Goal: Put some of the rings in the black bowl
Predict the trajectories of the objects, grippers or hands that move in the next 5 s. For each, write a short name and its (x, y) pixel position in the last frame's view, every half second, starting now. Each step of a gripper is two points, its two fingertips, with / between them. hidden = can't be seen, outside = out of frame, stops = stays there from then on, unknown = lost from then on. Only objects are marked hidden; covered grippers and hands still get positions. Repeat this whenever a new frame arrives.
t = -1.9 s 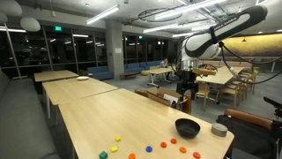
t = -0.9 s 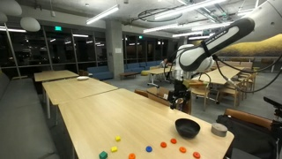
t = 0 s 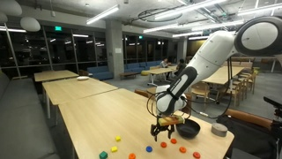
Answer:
red ring: (163, 145) (163, 145) (163, 145) (163, 145) (163, 145) (163, 145) (162, 144) (168, 136) (178, 126) hidden hidden
gripper: (169, 138)/(156, 141) (166, 141)/(154, 143) (168, 143)/(155, 145) (171, 144)/(158, 145) (169, 144)/(156, 145) (168, 145)/(158, 145) (165, 145)/(159, 145) (171, 135)/(165, 134) (181, 127)/(175, 126) (187, 126)/(181, 125) (191, 128)/(179, 125)

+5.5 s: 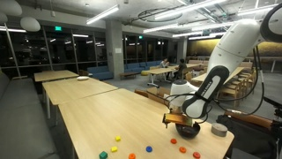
gripper: (180, 130)/(167, 128) (174, 143)/(160, 140) (181, 137)/(167, 135) (181, 136)/(167, 135) (183, 137)/(170, 137) (179, 138)/(166, 138) (178, 140)/(165, 139) (177, 140)/(165, 139) (178, 141)/(165, 140) (177, 142)/(167, 141) (174, 142)/(168, 141)

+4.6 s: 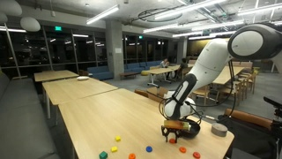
red ring: (173, 141) (171, 140) (170, 136) (175, 130) (178, 128) (181, 126) (184, 128) (188, 130) hidden hidden (189, 131)
gripper: (176, 142)/(167, 141) (174, 142)/(168, 141) (173, 137)/(167, 136) (179, 131)/(173, 130) (180, 129)/(174, 128) (184, 127)/(178, 125) (189, 128)/(181, 126) (187, 135)/(173, 131) (181, 152)/(166, 146) (183, 156)/(168, 148) (182, 157)/(169, 148)

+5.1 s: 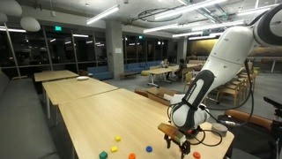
gripper: (182, 157)/(169, 148) outside/(172, 150) outside/(175, 150) outside/(177, 148) (188, 157)/(178, 147) (188, 157)/(178, 146) (189, 154)/(178, 144) (184, 151)/(173, 142) (186, 155)/(174, 146) stops

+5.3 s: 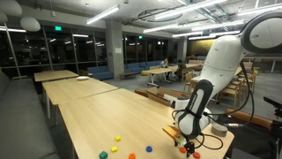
orange ring: (183, 150) (183, 150) (183, 150) (183, 150) (183, 150) (183, 150) (184, 151) (184, 151) (182, 145) (180, 134) (182, 129)
gripper: (188, 156)/(177, 146) (187, 155)/(176, 145) (187, 154)/(176, 144) (187, 156)/(176, 145) (191, 157)/(180, 147) (192, 157)/(180, 147) (190, 157)/(181, 149) (187, 154)/(182, 150) (185, 148)/(180, 143) (183, 136)/(178, 133) (186, 130)/(180, 127)

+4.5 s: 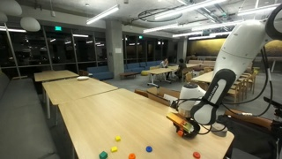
gripper: (183, 136)/(178, 132) (186, 130)/(181, 127) (190, 131)/(185, 128) (189, 134)/(182, 128) (182, 135)/(171, 127) (174, 144)/(160, 136) (172, 142)/(158, 136) (157, 140)/(145, 135) (157, 141)/(144, 138) (155, 142)/(142, 140) (153, 146)/(140, 144)

